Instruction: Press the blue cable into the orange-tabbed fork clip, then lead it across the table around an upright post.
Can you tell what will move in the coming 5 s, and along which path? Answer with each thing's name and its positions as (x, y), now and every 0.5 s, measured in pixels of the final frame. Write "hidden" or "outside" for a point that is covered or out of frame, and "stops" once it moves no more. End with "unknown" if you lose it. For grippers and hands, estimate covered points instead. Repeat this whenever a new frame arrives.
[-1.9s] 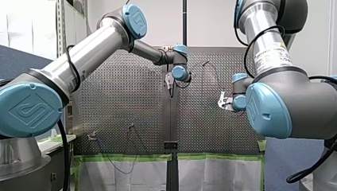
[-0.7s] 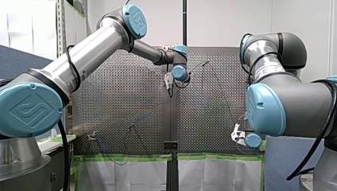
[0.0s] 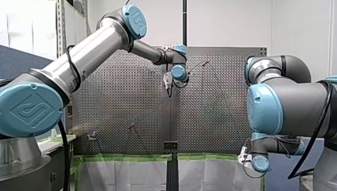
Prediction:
blue cable: (173, 107) (174, 107) (175, 107) (176, 108) (180, 110) (182, 110) stops
robot's left gripper: (186, 78) (185, 80) (182, 80) (181, 81) (184, 85) (185, 80) (188, 70) (193, 53) (199, 55) (200, 59) (201, 58)
robot's right gripper: (257, 164) (252, 156) (252, 156) stops

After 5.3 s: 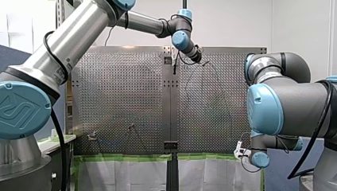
robot's left gripper: (199, 58) (195, 58) (195, 58) (196, 59) (192, 48) (187, 37) (182, 26) (176, 15) (174, 22) (175, 50) (171, 67)

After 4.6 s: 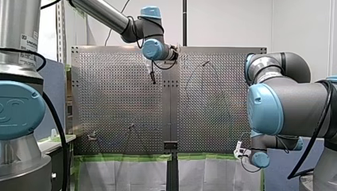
robot's left gripper: (175, 54) (170, 70) (161, 83) (159, 103) (153, 110) stops

